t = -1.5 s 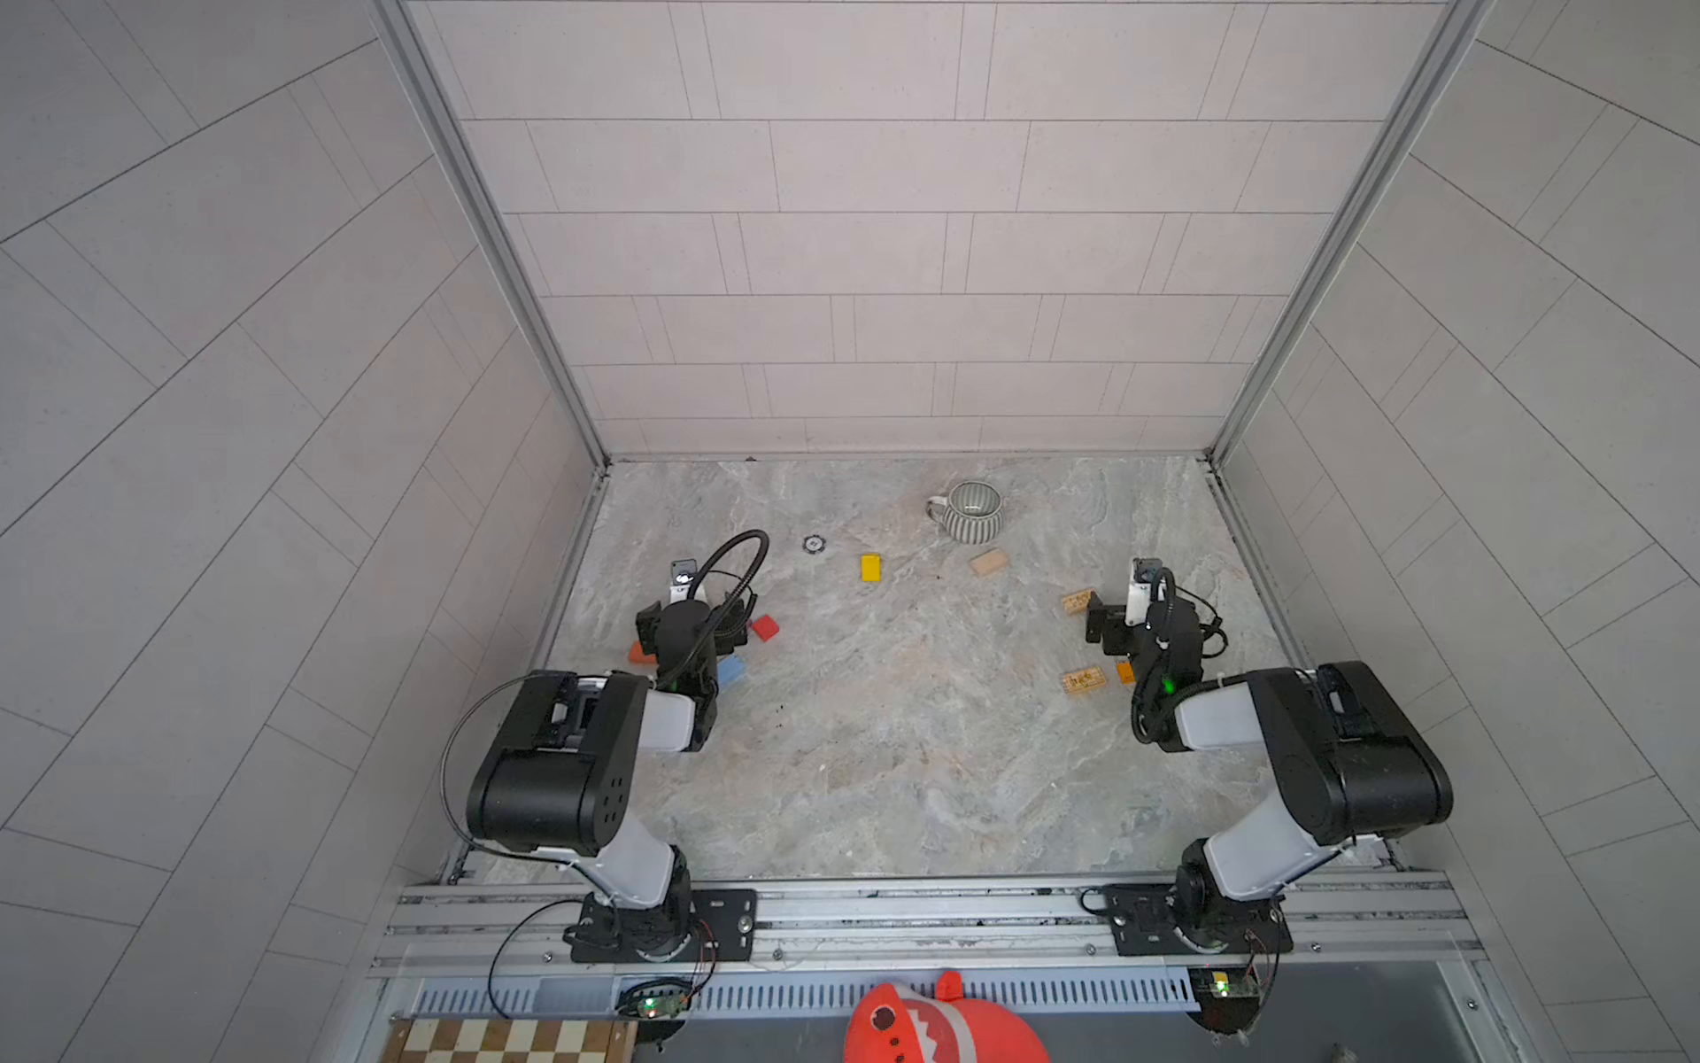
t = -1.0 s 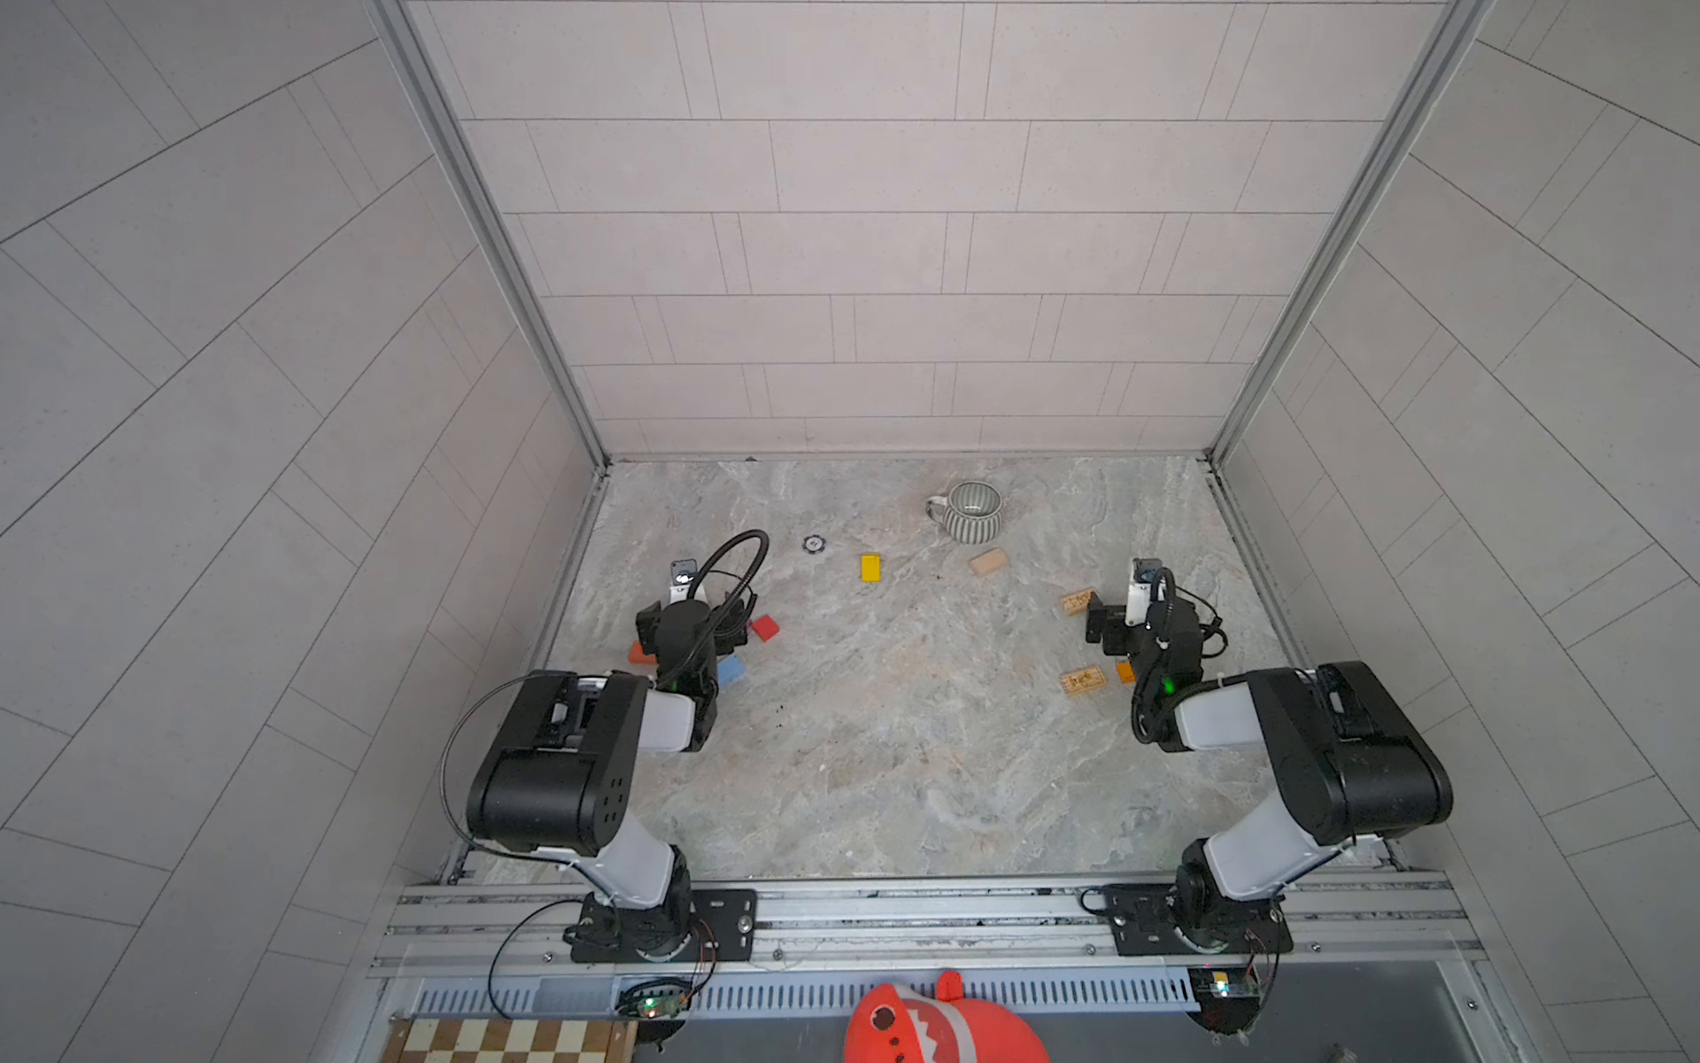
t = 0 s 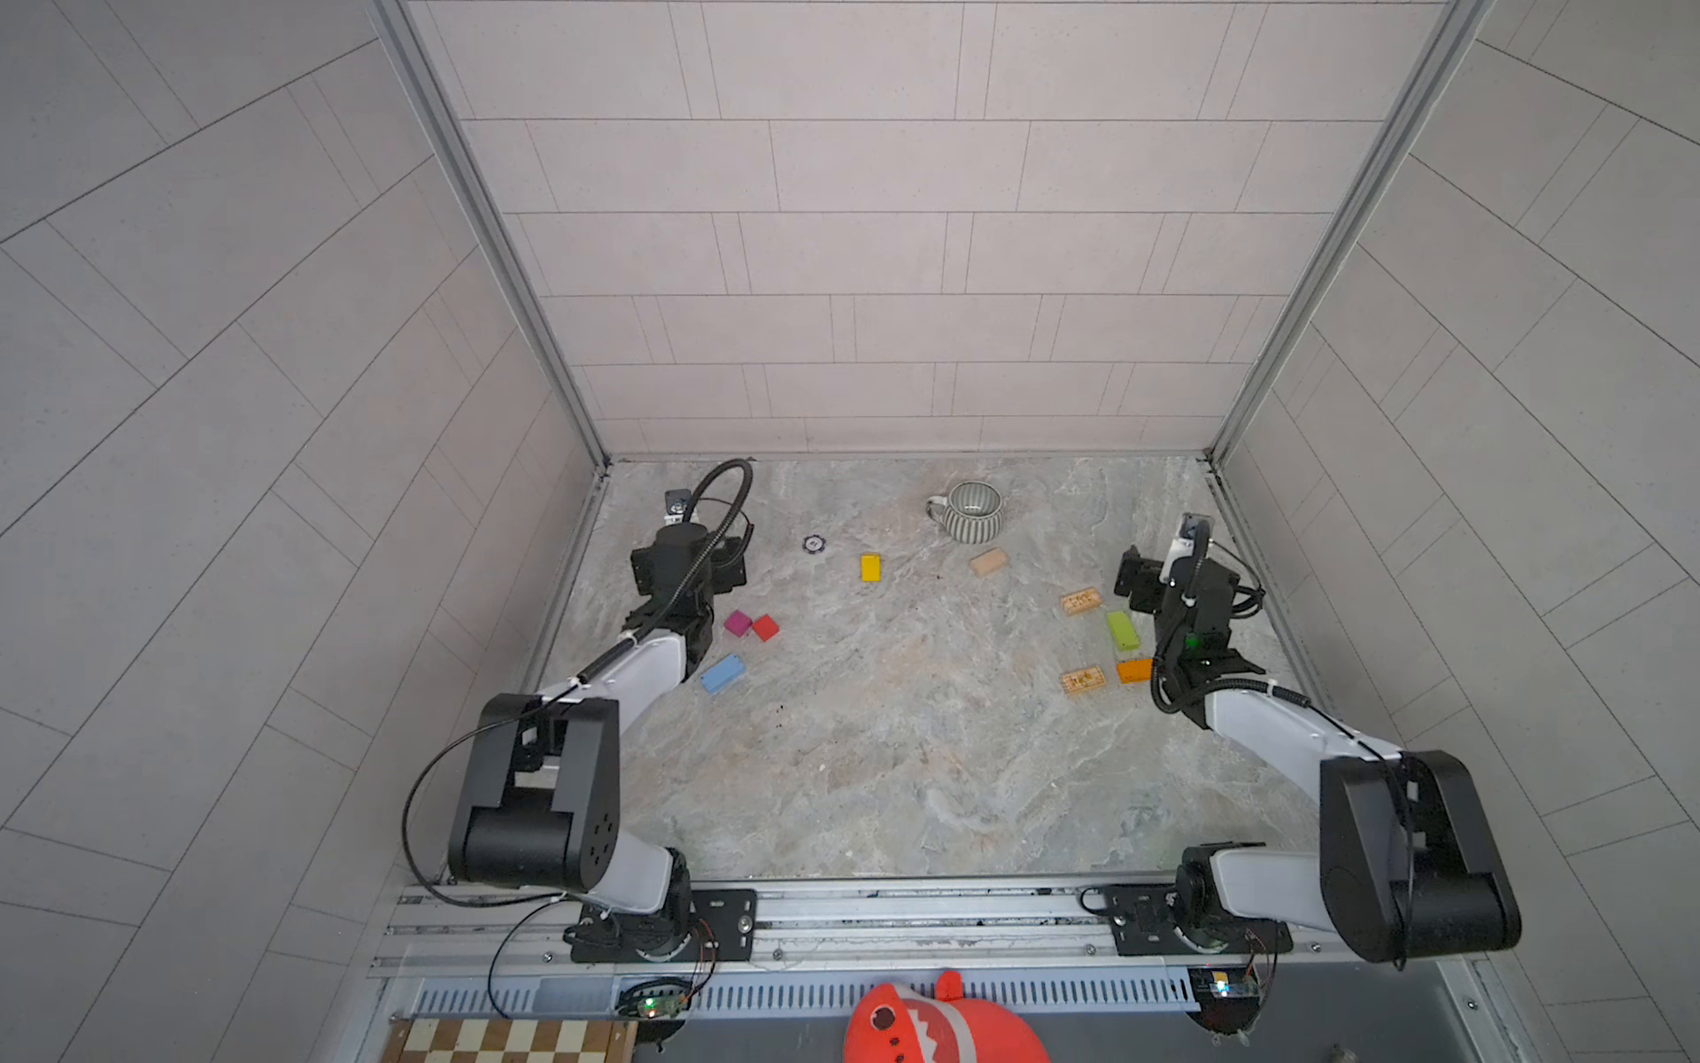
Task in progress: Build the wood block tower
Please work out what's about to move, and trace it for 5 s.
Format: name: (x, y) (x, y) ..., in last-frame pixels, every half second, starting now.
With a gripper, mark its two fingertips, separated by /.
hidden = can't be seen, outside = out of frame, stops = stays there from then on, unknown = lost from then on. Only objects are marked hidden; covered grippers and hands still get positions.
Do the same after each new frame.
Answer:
left gripper: (728, 579)/(728, 563) (779, 585)/(778, 568) (830, 590)/(827, 572) (851, 590)/(849, 571) (854, 585)/(851, 566) (855, 582)/(853, 563) (855, 582)/(853, 563) (858, 577)/(855, 558) (858, 577)/(855, 558) (851, 578)/(848, 559) (829, 594)/(824, 572)
right gripper: (1118, 593)/(1124, 566) (1087, 582)/(1094, 555) (1056, 570)/(1064, 544) (1024, 570)/(1029, 542) (990, 576)/(992, 547) (969, 579)/(970, 550) (967, 577)/(970, 550) (975, 574)/(975, 550) (985, 571)/(980, 553) (987, 572)/(982, 553) (972, 580)/(967, 564)

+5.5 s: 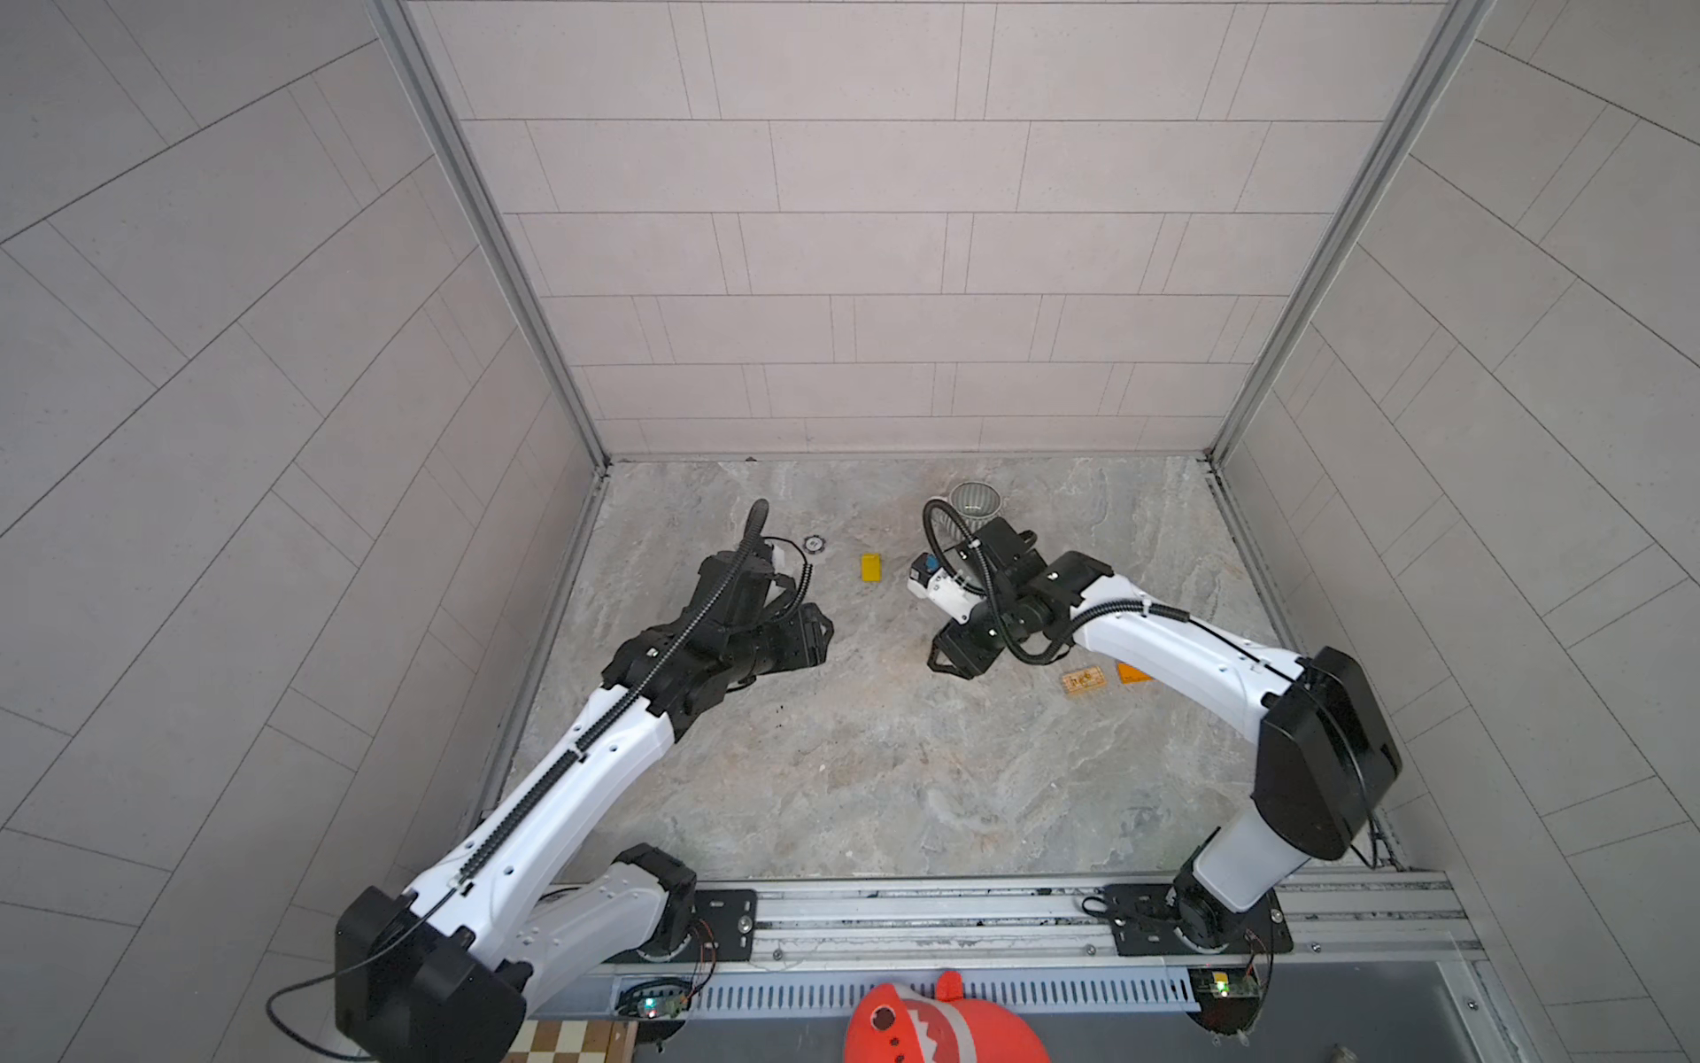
left gripper: (826, 654)/(826, 625) (879, 601)/(870, 569) (898, 581)/(886, 556) (900, 578)/(889, 560) (900, 577)/(892, 566) (892, 598)/(887, 584) (901, 628)/(896, 617) (908, 634)/(891, 632) stops
right gripper: (938, 667)/(935, 651) (900, 632)/(906, 613) (890, 614)/(900, 595) (890, 607)/(900, 587) (890, 601)/(900, 580) (916, 613)/(928, 581) (1000, 619)/(996, 586) (1053, 623)/(1055, 589) (1055, 619)/(1058, 587) (1061, 617)/(1065, 586) (1075, 607)/(1085, 578)

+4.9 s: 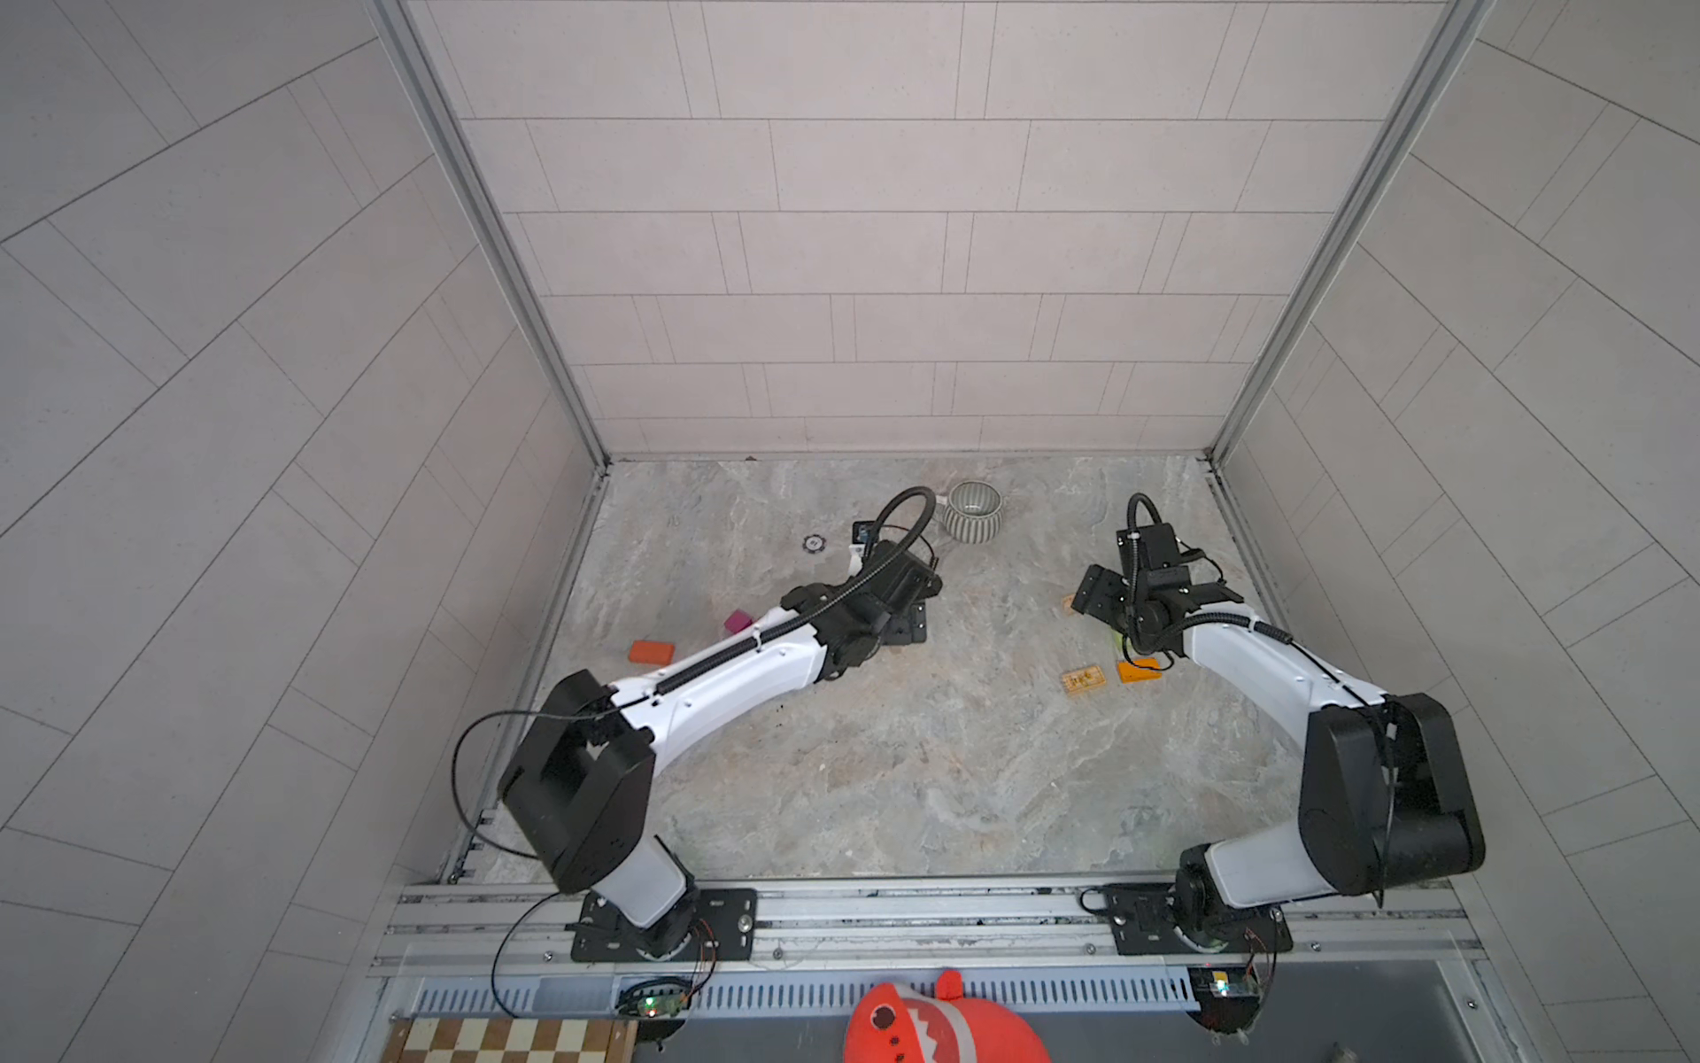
printed wood block: (1078, 601) (1078, 601) (1078, 601) (1078, 601) (1081, 603) (1040, 581) (999, 558) (965, 553) (944, 557) (938, 555) hidden
left gripper: (919, 635)/(895, 630) (899, 668)/(886, 650) (897, 675)/(887, 654) (898, 669)/(889, 645) (903, 659)/(895, 632) (930, 630)/(926, 602) (956, 601)/(956, 571) (952, 578)/(952, 551) (945, 570)/(945, 550) (935, 570)/(932, 559) (900, 604)/(896, 591)
right gripper: (1076, 609)/(1086, 579) (1071, 595)/(1078, 568) (1070, 599)/(1069, 575) (1079, 603)/(1072, 583) (1086, 601)/(1076, 590) (1044, 577)/(1035, 565) (1001, 553)/(993, 539) (967, 548)/(957, 535) (947, 550)/(938, 536) (947, 552)/(936, 531) (965, 554)/(955, 536)

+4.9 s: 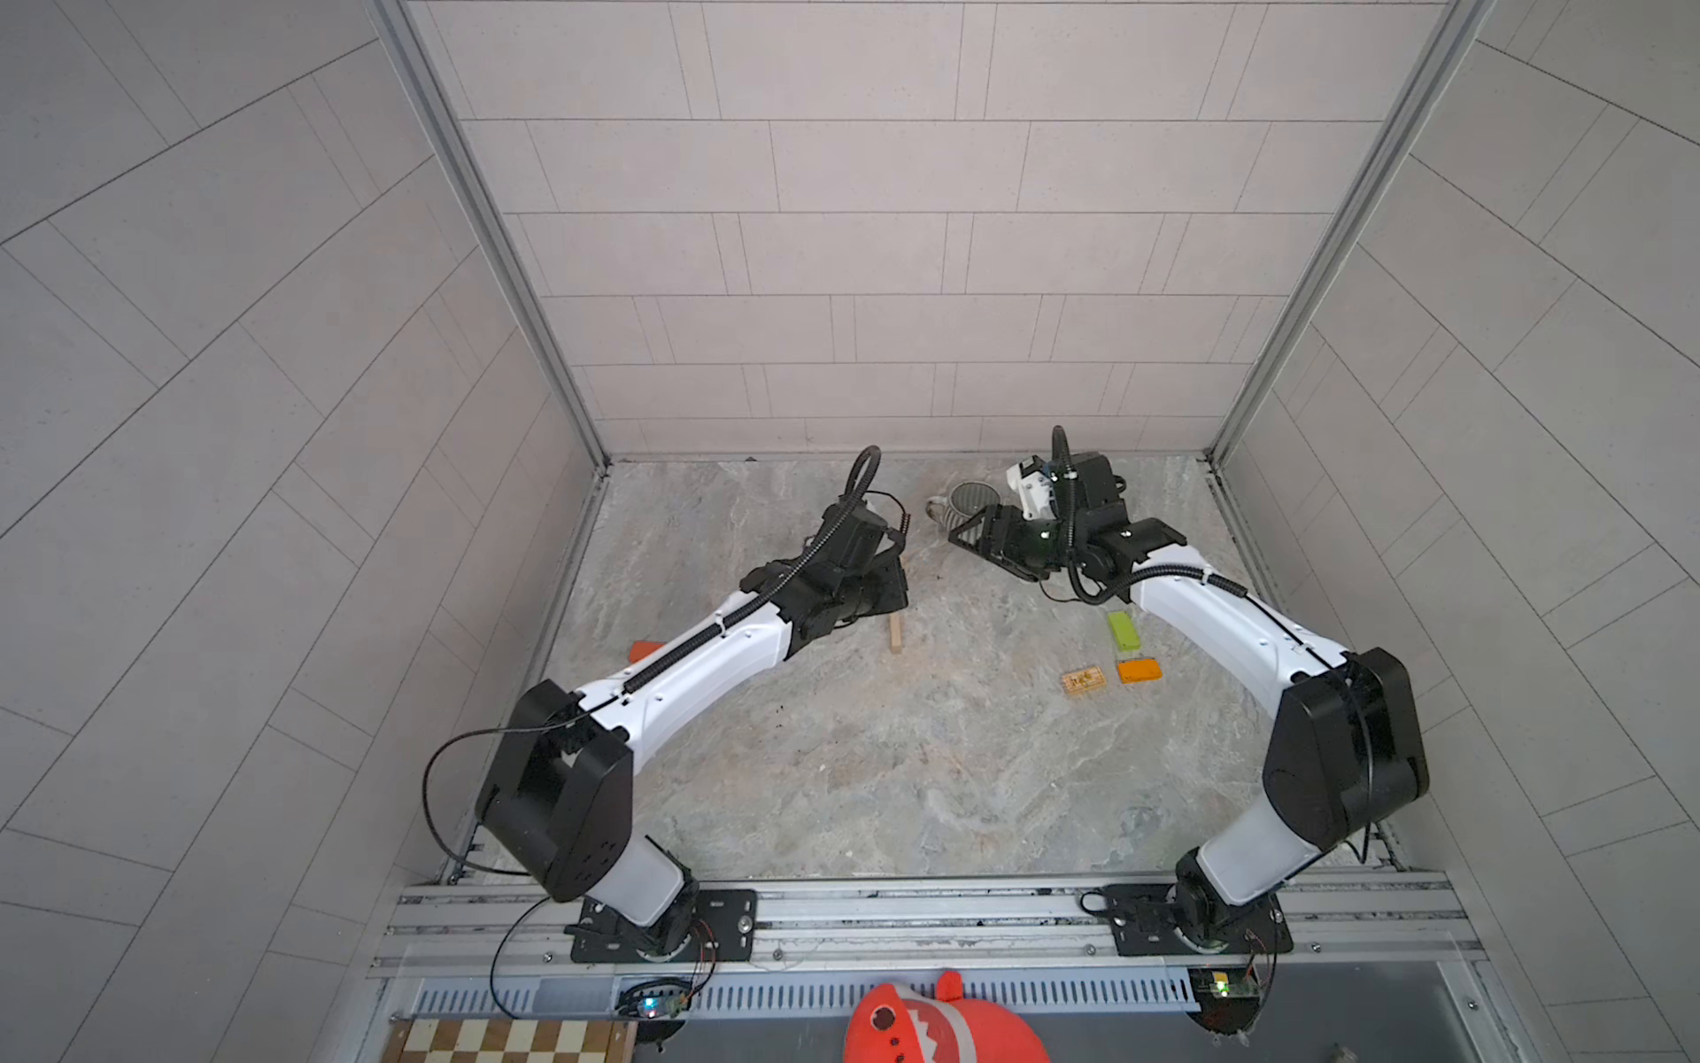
left gripper: (903, 598)/(900, 585) (886, 626)/(878, 619) (879, 642)/(865, 638) (875, 637)/(859, 634) (875, 635)/(855, 632) (878, 637)/(853, 634) (869, 668)/(858, 648) (857, 702)/(861, 664) (852, 715)/(856, 676) (860, 704)/(863, 667) (857, 702)/(860, 664)
right gripper: (962, 550)/(951, 531) (981, 571)/(972, 554) (992, 583)/(982, 567) (993, 585)/(983, 569) (993, 585)/(983, 569) (993, 585)/(983, 569) (1020, 639)/(1017, 613) (1048, 686)/(1053, 652) stops

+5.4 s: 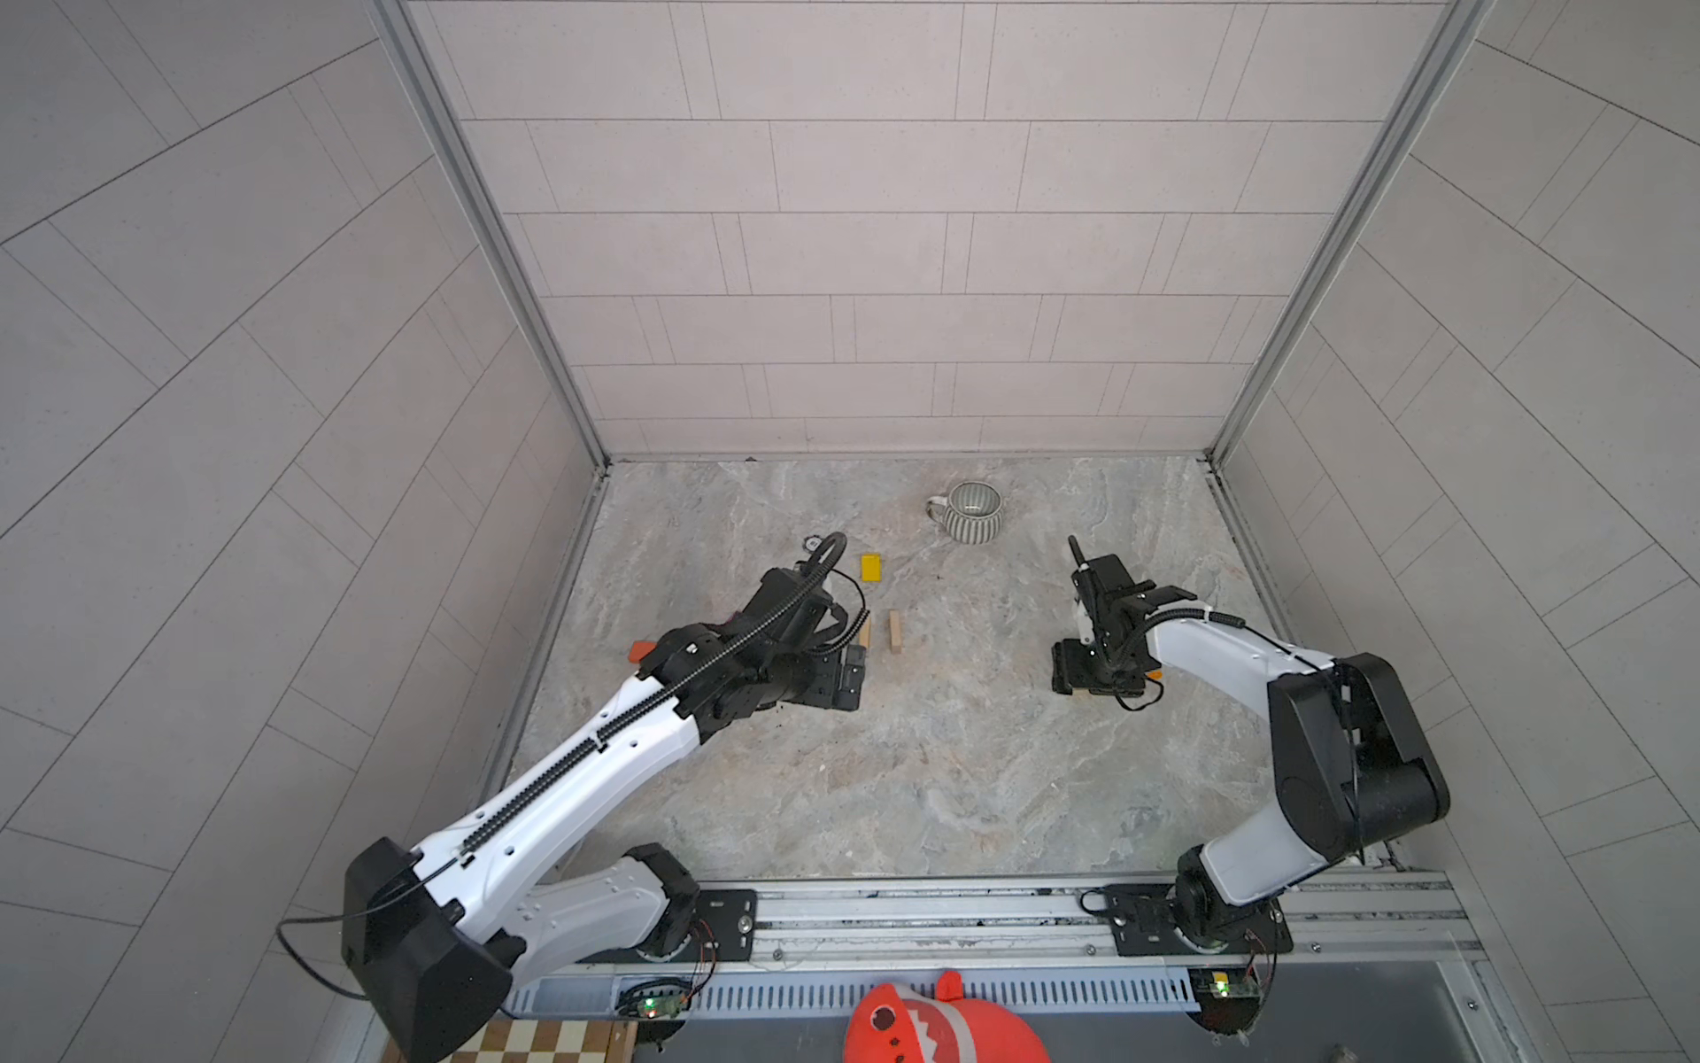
left gripper: (855, 704)/(858, 664) (847, 704)/(850, 664) (842, 704)/(845, 664) (839, 699)/(842, 662) (836, 696)/(837, 659) (812, 667)/(807, 631) (792, 645)/(784, 611) (784, 640)/(775, 605) stops
right gripper: (1065, 691)/(1062, 659) (1066, 688)/(1063, 662) (1068, 688)/(1065, 667) (1068, 688)/(1065, 670) (1060, 677)/(1057, 659) (999, 639)/(996, 621) (940, 617)/(938, 599) (905, 614)/(904, 595) (877, 613)/(877, 595) stops

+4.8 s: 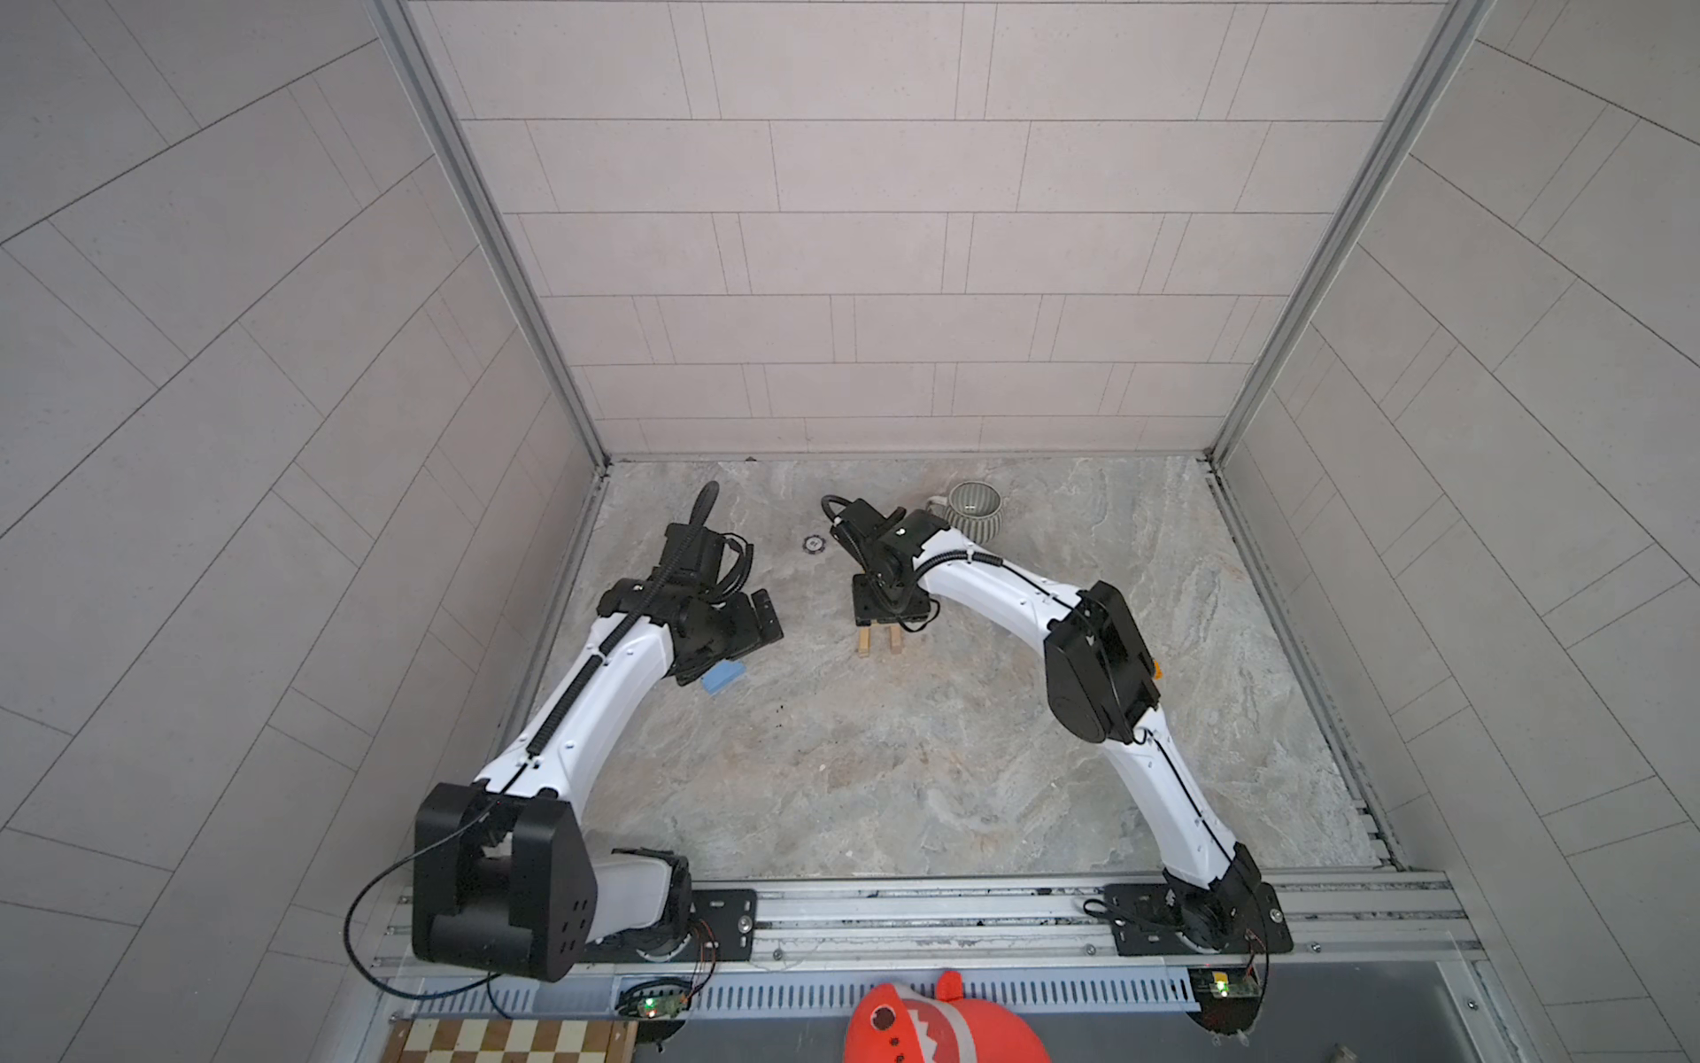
left gripper: (778, 635)/(768, 601) (778, 635)/(768, 601) (778, 635)/(768, 601) (800, 640)/(792, 604) (851, 642)/(849, 605) (907, 638)/(907, 604) (904, 652)/(904, 617) stops
right gripper: (877, 625)/(877, 606) (874, 625)/(874, 606) (863, 627)/(863, 598) (888, 622)/(887, 587) (975, 616)/(974, 582) (1066, 638)/(1072, 606) (1095, 649)/(1103, 618) (1109, 655)/(1117, 626) (1105, 661)/(1111, 632) (1109, 670)/(1110, 643) (1114, 672)/(1112, 652)

